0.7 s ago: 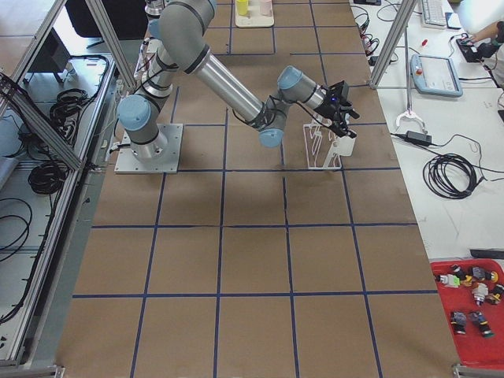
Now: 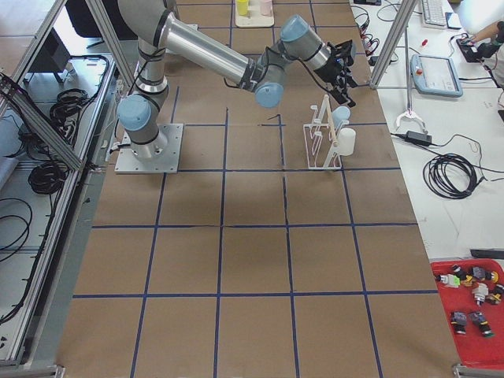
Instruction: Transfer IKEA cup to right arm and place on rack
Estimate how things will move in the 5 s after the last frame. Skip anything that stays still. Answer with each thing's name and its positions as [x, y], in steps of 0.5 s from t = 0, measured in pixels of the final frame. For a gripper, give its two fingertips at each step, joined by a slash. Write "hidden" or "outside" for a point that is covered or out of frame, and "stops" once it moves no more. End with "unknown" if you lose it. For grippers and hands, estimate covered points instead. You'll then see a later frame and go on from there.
robot's right gripper: [353, 84]/[351, 102] [315, 67]/[313, 84] [271, 54]/[269, 70] [251, 47]/[249, 61] [254, 49]/[252, 64] stops

